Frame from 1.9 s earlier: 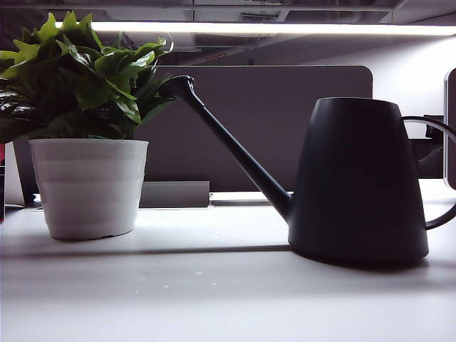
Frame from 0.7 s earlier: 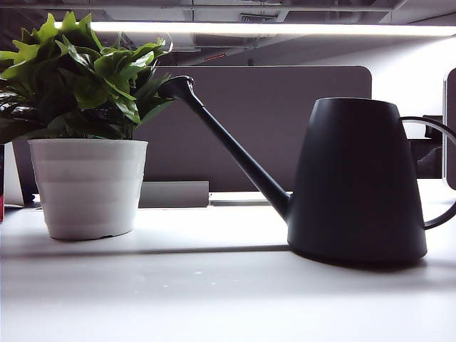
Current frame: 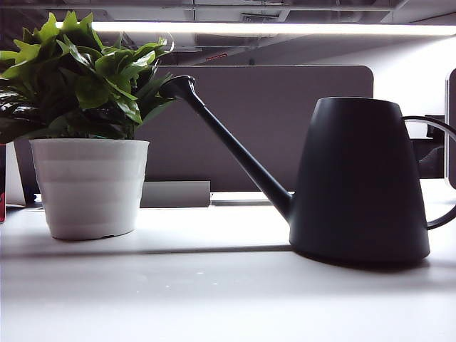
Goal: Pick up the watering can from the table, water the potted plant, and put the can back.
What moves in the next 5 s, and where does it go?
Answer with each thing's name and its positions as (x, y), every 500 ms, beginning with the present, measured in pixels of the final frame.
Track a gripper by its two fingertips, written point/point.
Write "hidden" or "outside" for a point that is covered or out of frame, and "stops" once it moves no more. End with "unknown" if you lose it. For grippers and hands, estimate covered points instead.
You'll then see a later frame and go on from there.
black watering can: (346, 178) (346, 178) (346, 178) (346, 178) (345, 173) (350, 164) (339, 80) (323, 36) (307, 28) (291, 36) (289, 57)
robot's left gripper: outside outside outside outside outside outside outside outside outside (29, 16)/(30, 16) (4, 38)/(5, 38)
robot's right gripper: outside outside (437, 135)/outside (424, 174)/outside (407, 162)/(444, 145) (422, 147)/(425, 146) (398, 36)/(401, 34) outside outside outside outside

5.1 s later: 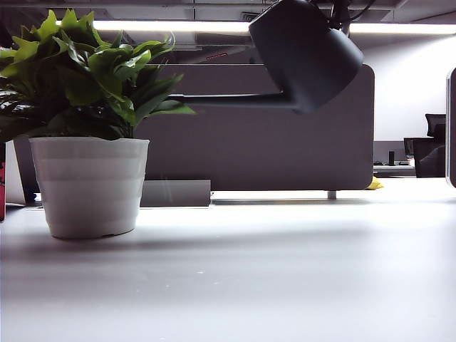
black watering can: (289, 60) (288, 60) (286, 59) (288, 58) (298, 17) (332, 0) (375, 66) (359, 118) (347, 158) (345, 166) (343, 171)
robot's left gripper: (2, 35)/(3, 35) outside/(0, 36) outside outside (2, 18)/(2, 18) outside outside outside outside outside outside
robot's right gripper: outside outside outside outside outside outside outside (434, 105)/(437, 104) (413, 130)/(416, 129) (410, 145)/(413, 144) (411, 132)/(441, 122)

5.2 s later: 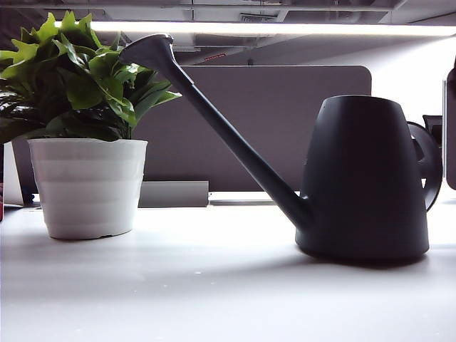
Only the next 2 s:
robot's left gripper: outside outside (48, 74)/(48, 74) (52, 128)/(53, 127) outside
robot's right gripper: (446, 83)/outside outside outside outside outside

